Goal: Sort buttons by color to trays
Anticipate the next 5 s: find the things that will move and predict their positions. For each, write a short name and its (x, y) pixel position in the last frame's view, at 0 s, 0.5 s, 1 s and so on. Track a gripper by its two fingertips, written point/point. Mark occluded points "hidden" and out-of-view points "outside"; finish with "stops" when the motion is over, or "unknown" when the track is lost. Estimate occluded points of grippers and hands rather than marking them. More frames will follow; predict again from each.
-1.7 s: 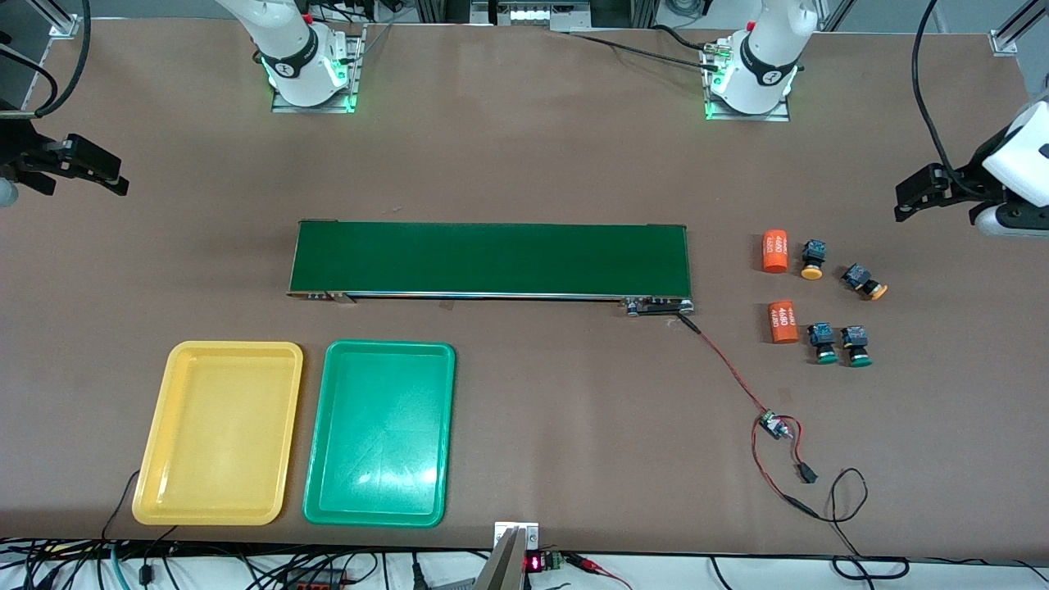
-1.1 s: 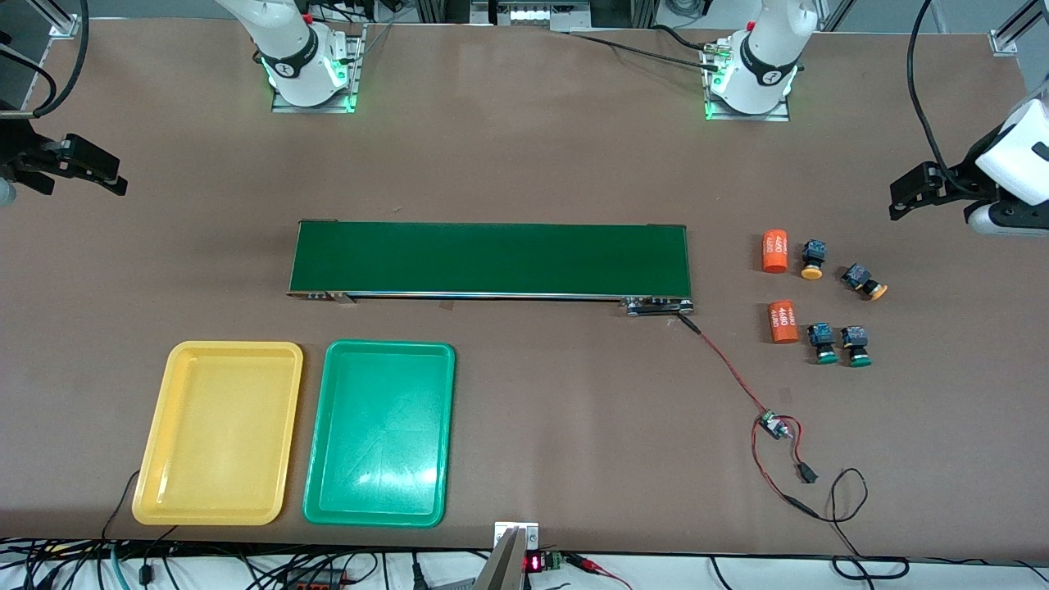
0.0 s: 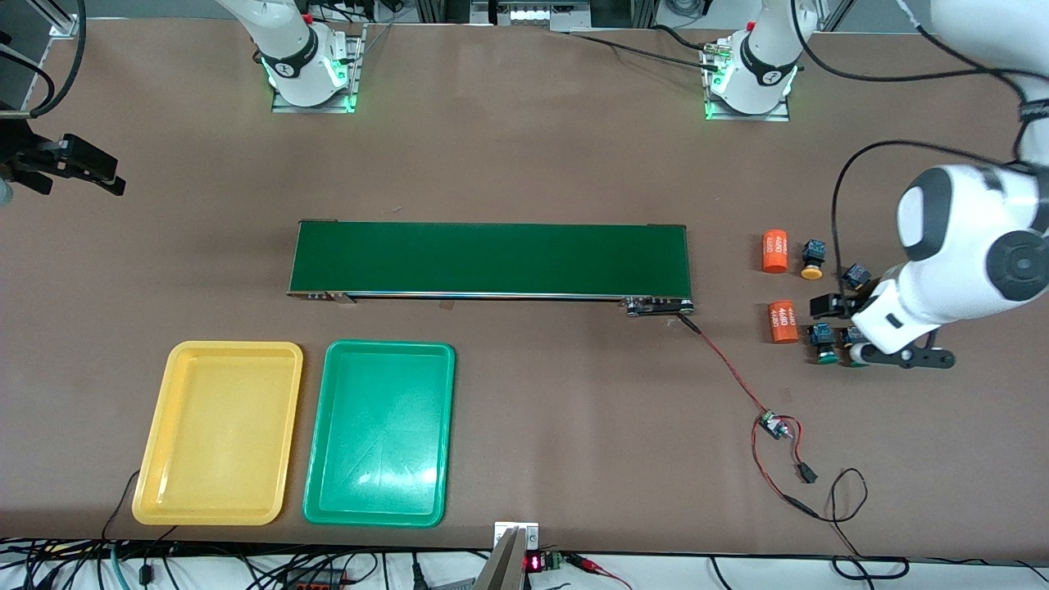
orange cylinder: (783, 321) (783, 321) (783, 321) (776, 316) (740, 300) (697, 278) (663, 256) (654, 257) (644, 257) (634, 257) (623, 257)
robot's left gripper: (816, 313)/(869, 317) (778, 328)/(824, 332) (766, 321)/(801, 324) (768, 323)/(791, 326) (728, 287)/(750, 301) (687, 261)/(694, 285) (663, 247)/(664, 270) (671, 245)/(675, 288) (726, 270)/(755, 307) (771, 302)/(817, 317) (831, 337)/(880, 343)

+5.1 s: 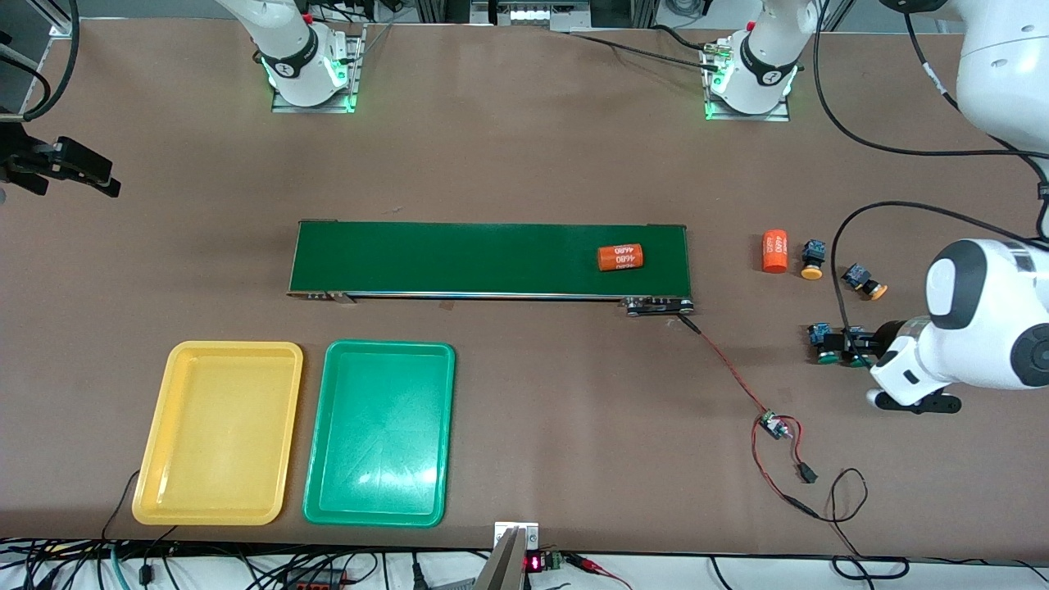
orange cylinder: (620, 257) (609, 256) (600, 256) (589, 256) (578, 256) (568, 256) (558, 256) (547, 256) (536, 256) (525, 256) (514, 256)
green push button: (823, 343) (823, 343) (819, 344) (790, 326) (714, 285) (642, 256) (638, 256) (631, 257) (621, 257) (611, 257) (600, 257)
robot's left gripper: (826, 342)/(875, 344) (804, 347)/(847, 345) (793, 338)/(827, 333) (772, 318)/(791, 317) (705, 278)/(725, 278) (636, 249)/(655, 249) (629, 251)/(663, 249) (713, 297)/(760, 287) (812, 337)/(862, 326) (852, 344)/(898, 339) (839, 340)/(876, 337)
robot's right gripper: (48, 189)/(115, 192) (48, 190)/(115, 192) (49, 190)/(116, 192) (52, 190)/(119, 192) (52, 190)/(119, 192) (52, 190)/(119, 192) (53, 191)/(120, 193) (69, 199)/(134, 200) (113, 235)/(172, 233) (238, 257)/(293, 249) (378, 278)/(428, 265)

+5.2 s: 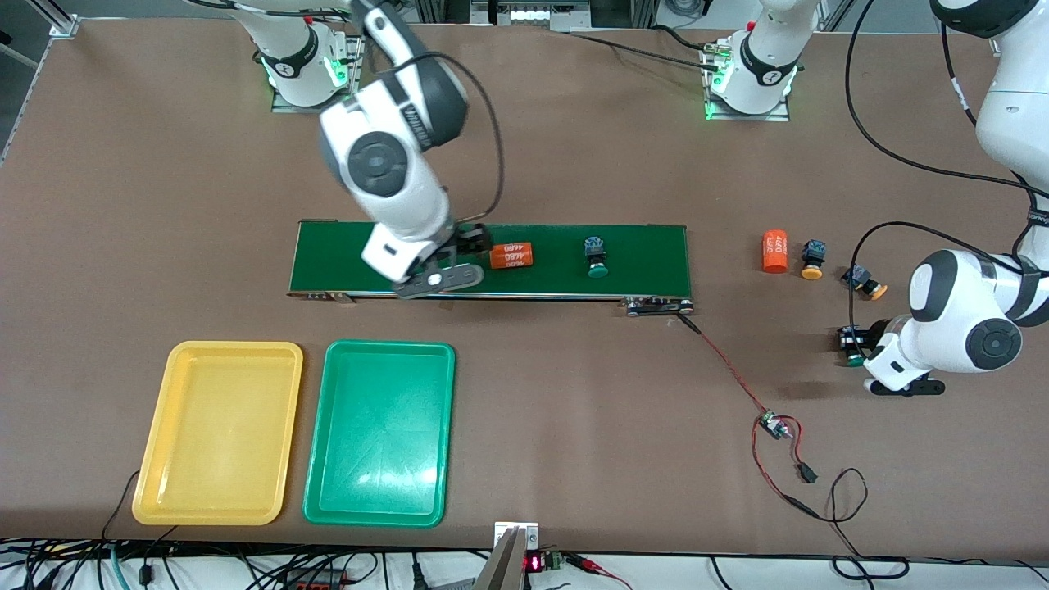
orange cylinder: (510, 256) (500, 256) (489, 256) hidden hidden (457, 256) (446, 256) (435, 256) (426, 256) (415, 257) (405, 254)
orange cylinder: (775, 251) (775, 251) (775, 251) hidden hidden (775, 251) (775, 251) (772, 251) (766, 255) hidden (680, 259)
green push button: (595, 257) (583, 257) (574, 257) (564, 257) (552, 257) (543, 257) (533, 256) (523, 256) (516, 256) (507, 260) (499, 266)
green push button: (852, 346) (803, 316) (719, 274) (663, 263) (634, 260) (624, 261) (613, 261) (603, 261) (592, 261) (581, 261) (571, 261)
robot's left gripper: (839, 338)/(860, 338) (795, 306)/(814, 308) (707, 265)/(727, 268) (632, 249)/(651, 251) (665, 259)/(708, 259) (757, 275)/(804, 270) (754, 250)/(798, 249) (751, 248)/(791, 249) (754, 249)/(776, 250) (727, 249)/(749, 261) (678, 237)/(693, 256)
robot's right gripper: (424, 267)/(473, 258) (468, 268)/(516, 259) (468, 268)/(516, 259) (468, 269)/(516, 260) (467, 269)/(515, 260) (486, 254)/(532, 249) (487, 256)/(532, 252) (489, 259)/(531, 256) (506, 260)/(520, 259) (501, 264)/(511, 264) (500, 278)/(505, 279)

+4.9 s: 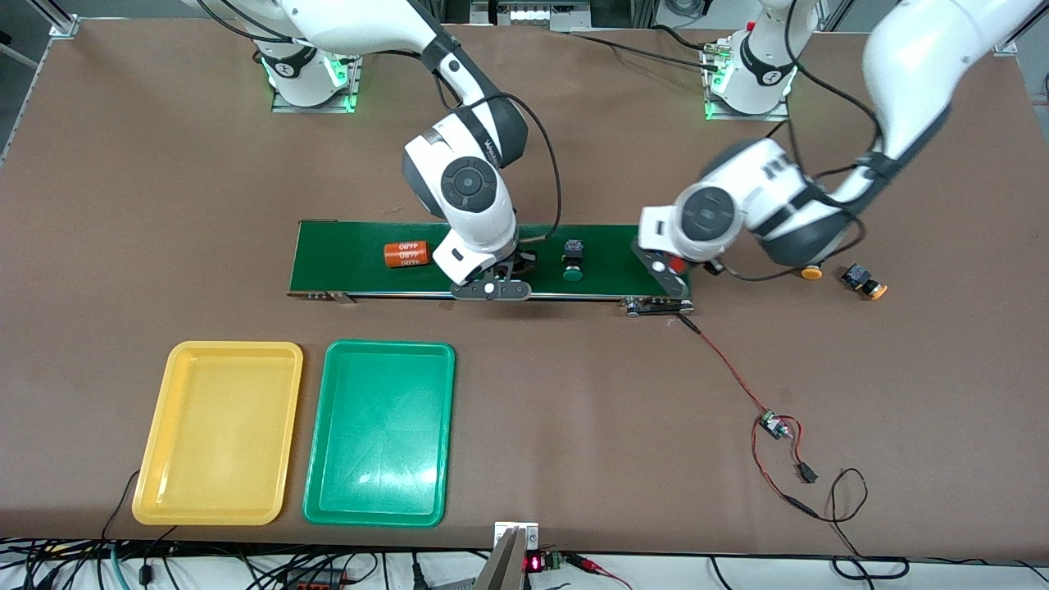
orange cylinder: (406, 254) (394, 254) (384, 254) (373, 254) (363, 254) (353, 254) (343, 252) (338, 252) hidden hidden hidden
orange cylinder: (682, 259) (665, 256) (644, 258) (630, 257) (619, 256) (609, 256) (600, 256) (590, 256) (580, 256) (570, 255) (560, 255)
green push button: (500, 265) (495, 268) (486, 268) (476, 267) hidden hidden hidden hidden (361, 356) (341, 386) (351, 392)
green push button: (572, 261) (563, 261) (552, 261) (541, 261) (529, 261) (520, 261) (510, 260) (500, 259) (490, 259) (480, 259) (470, 259)
robot's left gripper: (684, 238)/(700, 256) (663, 236)/(673, 258) (651, 238)/(656, 260) (674, 242)/(691, 282) (739, 273)/(784, 299) (803, 306)/(858, 318) (834, 273)/(881, 280) (809, 253)/(852, 261) (806, 260)/(850, 268) (790, 263)/(834, 267) (793, 258)/(835, 265)
robot's right gripper: (501, 275)/(506, 275) (481, 300)/(485, 301) (481, 300)/(485, 301) (432, 291)/(463, 296) (428, 270)/(475, 276) (434, 265)/(478, 270) (437, 272)/(456, 274) (417, 297)/(437, 301) (344, 349)/(365, 352) (338, 390)/(358, 391) (338, 398)/(371, 400)

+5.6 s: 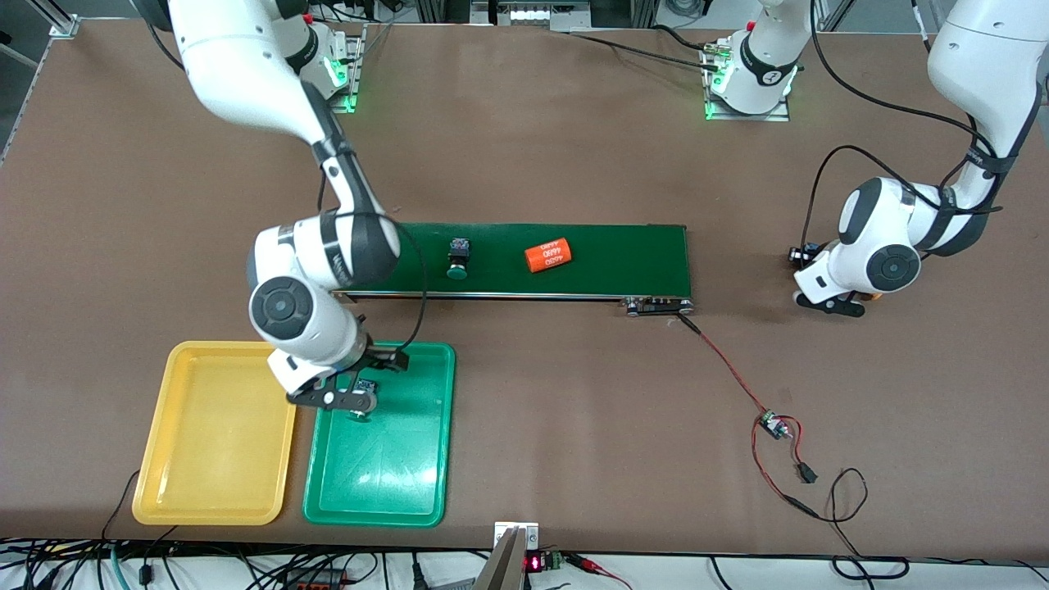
orange cylinder: (547, 254) (538, 254) (529, 254) (518, 254) (509, 254) (499, 254) (489, 254) (479, 254) (469, 254) (459, 254) hidden
green push button: (457, 259) (449, 259) (439, 259) (429, 259) (421, 262) (400, 299) (390, 345) (395, 381) (395, 392) stops
yellow push button: (808, 261) (754, 267) (679, 269) (633, 269) (626, 269) (616, 269) (606, 269) (597, 269) (586, 269) (576, 269) (565, 269)
yellow push button: (864, 282) hidden (864, 282) (864, 282) (864, 282) (864, 282) (864, 282) (864, 282) (862, 284) (856, 292) (795, 287)
robot's left gripper: (798, 257)/(817, 260) (749, 265)/(769, 270) (663, 264)/(682, 265) (621, 261)/(647, 261) (642, 268)/(687, 266) (752, 307)/(795, 291) (837, 308)/(880, 289) (855, 289)/(892, 266) (843, 284)/(876, 265) (842, 285)/(858, 276) (790, 285)/(810, 280)
robot's right gripper: (345, 363)/(393, 368) (389, 298)/(436, 303) (408, 256)/(453, 263) (413, 252)/(454, 259) (421, 258)/(440, 262) (399, 289)/(419, 294) (382, 353)/(402, 357) (390, 382)/(409, 386) (373, 393)/(406, 400) (381, 355)/(429, 363) (427, 278)/(477, 287)

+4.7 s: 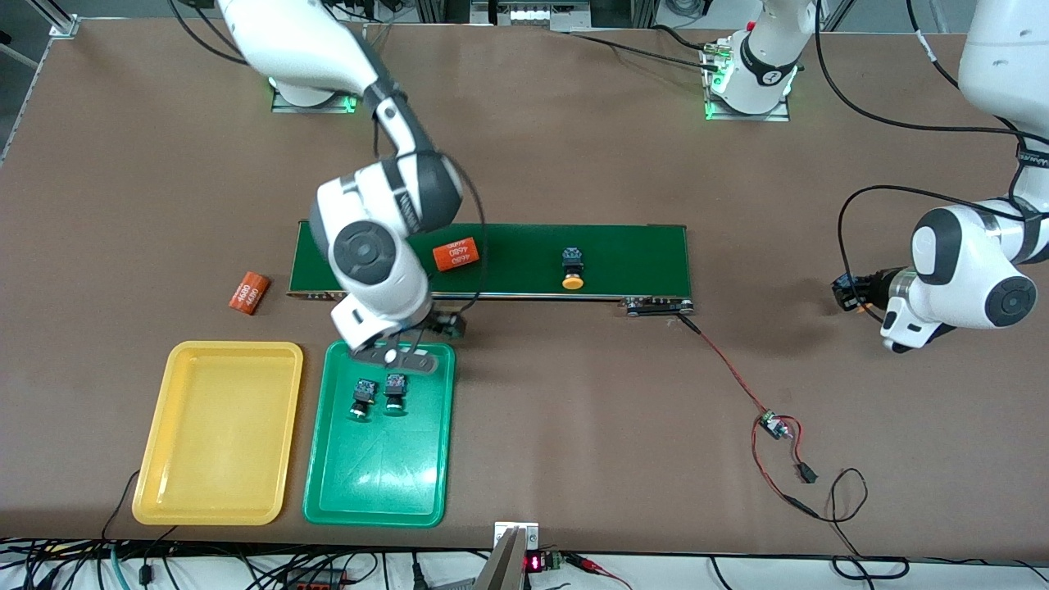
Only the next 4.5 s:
orange cylinder: (456, 254) hidden hidden (424, 254) (413, 254) (403, 254) (393, 254) (384, 254) (375, 256) (366, 257)
yellow push button: (572, 269) (561, 269) (551, 269) (540, 269) (530, 269) (521, 269) hidden hidden hidden (387, 339)
yellow push button: (854, 295) (768, 283) (691, 273) (644, 265) (632, 262) (624, 262) (614, 262) (604, 262) (595, 262) (584, 262)
robot's left gripper: (835, 291)/(852, 283) (753, 278)/(772, 274) (678, 258)/(697, 258) (632, 252)/(654, 253) (636, 257)/(679, 259) (737, 272)/(787, 273) (871, 246)/(934, 255) (857, 205)/(924, 207) (863, 192)/(930, 192) (863, 200)/(930, 201)
robot's right gripper: (399, 324)/(448, 333) (439, 267)/(489, 276) (444, 261)/(493, 272) (461, 245)/(509, 254) (477, 234)/(524, 241) (483, 241)/(527, 248) (479, 253)/(522, 261) (482, 263)/(509, 269) (486, 267)/(506, 272) (402, 322)/(423, 331)

